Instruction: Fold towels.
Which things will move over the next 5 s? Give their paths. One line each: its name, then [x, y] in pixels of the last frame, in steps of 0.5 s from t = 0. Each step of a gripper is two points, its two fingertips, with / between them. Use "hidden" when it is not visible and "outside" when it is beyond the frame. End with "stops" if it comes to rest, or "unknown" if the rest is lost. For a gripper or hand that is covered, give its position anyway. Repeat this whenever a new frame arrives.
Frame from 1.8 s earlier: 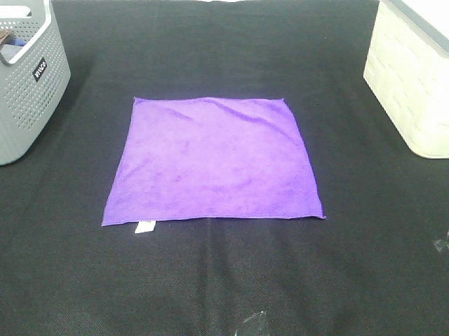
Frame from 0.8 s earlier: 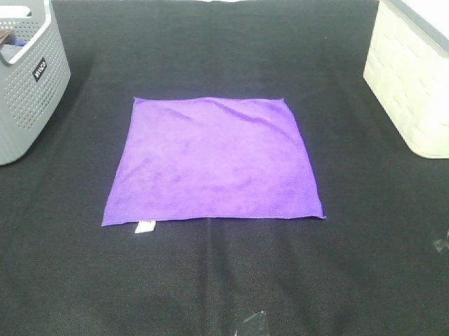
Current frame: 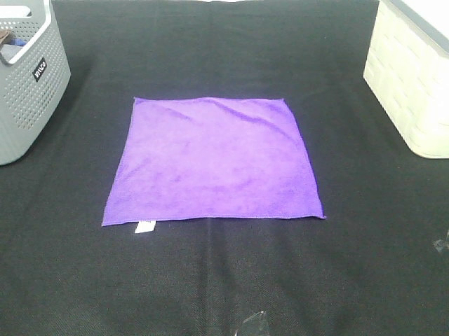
left gripper: outside outside outside outside outside [18, 134]/[0, 165] [27, 140]/[0, 172] [59, 158]/[23, 188] [77, 173]/[41, 199] [87, 181]/[52, 204] [102, 187]/[66, 209]
right gripper: outside outside outside outside [365, 152]/[368, 169] [374, 106]/[396, 144] [377, 105]/[411, 158] [357, 130]/[393, 175] [339, 150]/[377, 184] [331, 159]/[366, 189] [322, 165]/[355, 193]

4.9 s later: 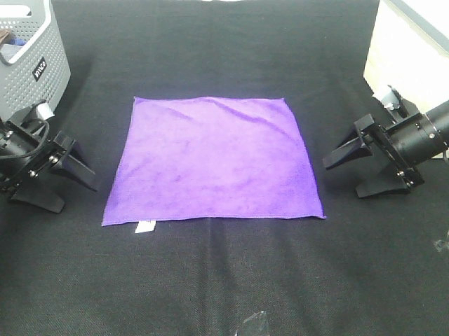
purple towel: [214, 160] [214, 160] [213, 160] [215, 160] [217, 161] [218, 165] [217, 151] [218, 138] [219, 133] stops
left gripper: [96, 187]/[61, 209] [139, 189]/[100, 209] [172, 191]/[131, 205] [168, 199]/[140, 207] [158, 209]/[146, 211] [138, 204]/[131, 205] [156, 149]/[150, 152] [168, 121]/[162, 124] [171, 115]/[164, 118] [171, 112]/[165, 116] [171, 110]/[166, 114]
right gripper: [325, 165]/[358, 193] [302, 168]/[334, 194] [260, 183]/[295, 195] [268, 194]/[292, 200] [284, 204]/[295, 206] [297, 200]/[304, 202] [284, 140]/[290, 142] [283, 113]/[289, 115] [285, 109]/[292, 111] stops

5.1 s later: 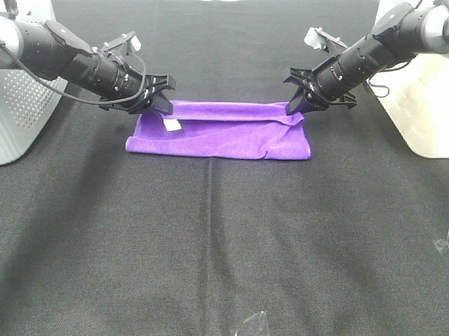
purple towel: [220, 131] [220, 135] [220, 135] [220, 135] [222, 135] [227, 135] [228, 134] [205, 124] [202, 120] [224, 128] [246, 136]
left gripper: [171, 110]/[166, 114] [174, 106]/[155, 114] [168, 101]/[132, 111] [154, 121]/[118, 129] [171, 127]/[140, 133] [193, 124]/[167, 129] [184, 132]/[175, 134] [168, 100]/[161, 104] [178, 74]/[166, 78] [207, 73]/[187, 74] [236, 71]/[207, 70]
right gripper: [288, 111]/[294, 113] [287, 111]/[309, 114] [296, 115]/[334, 119] [310, 125]/[351, 129] [311, 128]/[353, 132] [311, 128]/[353, 132] [311, 128]/[353, 132] [311, 128]/[353, 132] [316, 115]/[358, 119] [324, 89]/[369, 93] [332, 64]/[379, 68]

